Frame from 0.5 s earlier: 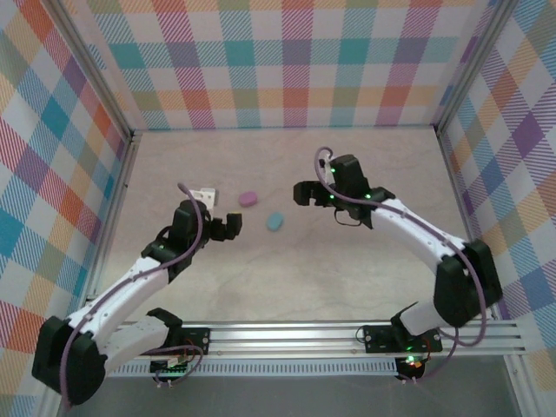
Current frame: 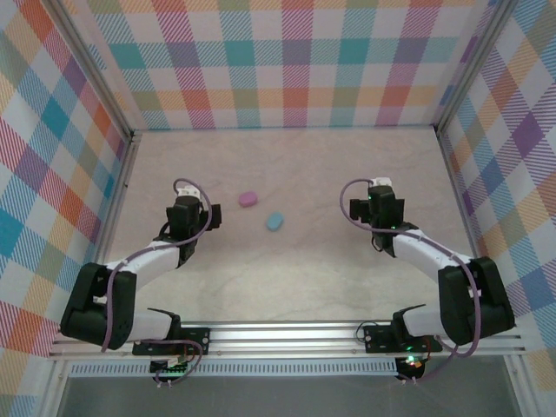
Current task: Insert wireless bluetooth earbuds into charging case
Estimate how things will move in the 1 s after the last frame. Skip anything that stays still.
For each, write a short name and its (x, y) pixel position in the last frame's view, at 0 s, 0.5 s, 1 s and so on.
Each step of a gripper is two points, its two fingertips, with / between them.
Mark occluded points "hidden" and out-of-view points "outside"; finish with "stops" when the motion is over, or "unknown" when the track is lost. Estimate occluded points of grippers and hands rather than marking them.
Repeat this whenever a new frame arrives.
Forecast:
robot's right gripper: (361, 201)/(393, 201) (374, 204)/(404, 206) (376, 200)/(405, 202)

